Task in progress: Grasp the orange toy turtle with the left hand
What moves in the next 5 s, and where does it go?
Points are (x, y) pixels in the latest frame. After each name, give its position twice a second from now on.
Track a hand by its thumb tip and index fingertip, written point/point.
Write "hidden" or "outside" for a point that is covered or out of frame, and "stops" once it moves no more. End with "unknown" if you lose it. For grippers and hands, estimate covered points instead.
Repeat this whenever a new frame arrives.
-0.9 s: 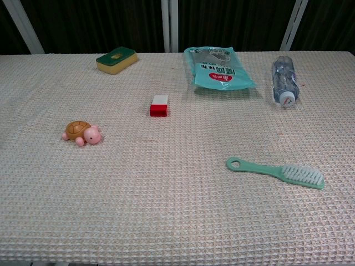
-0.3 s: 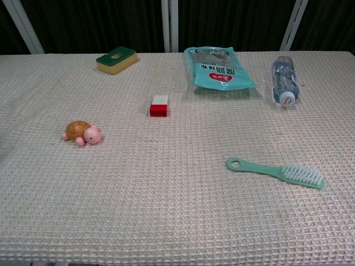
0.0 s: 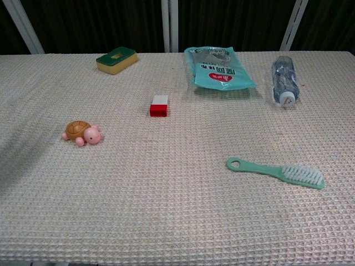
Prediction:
orange and pink toy turtle: (82, 133) (82, 133) (82, 133) (82, 133) (82, 133) (82, 136) (83, 138) (79, 139) (81, 139) (85, 141) (79, 139)
left robot hand: outside (45, 139)/(70, 93) (65, 141)/(86, 109) (72, 139)/(87, 119) (76, 137)/(84, 122) (75, 140)/(84, 123) (74, 143)/(86, 122) (77, 144)/(78, 128) (78, 143)/(81, 129) (77, 145)/(89, 123) (78, 140)/(77, 129)

